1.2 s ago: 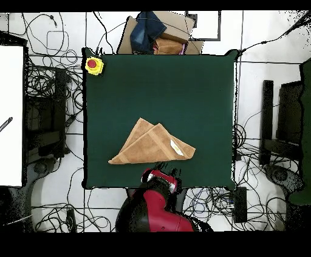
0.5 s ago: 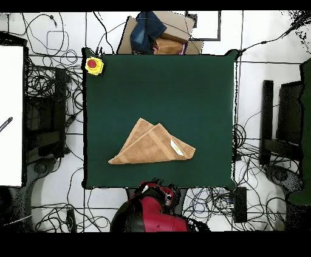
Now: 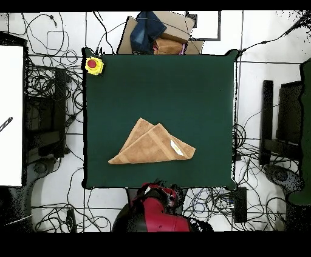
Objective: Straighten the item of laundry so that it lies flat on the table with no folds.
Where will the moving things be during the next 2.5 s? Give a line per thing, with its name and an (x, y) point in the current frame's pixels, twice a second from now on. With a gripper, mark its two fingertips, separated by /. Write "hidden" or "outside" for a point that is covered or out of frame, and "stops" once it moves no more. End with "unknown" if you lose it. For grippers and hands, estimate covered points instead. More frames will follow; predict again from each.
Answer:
gripper: (163, 179)/(173, 182) (167, 170)/(177, 173) (168, 160)/(178, 163) (170, 157)/(180, 159) (174, 152)/(184, 156) (171, 166)/(181, 168)

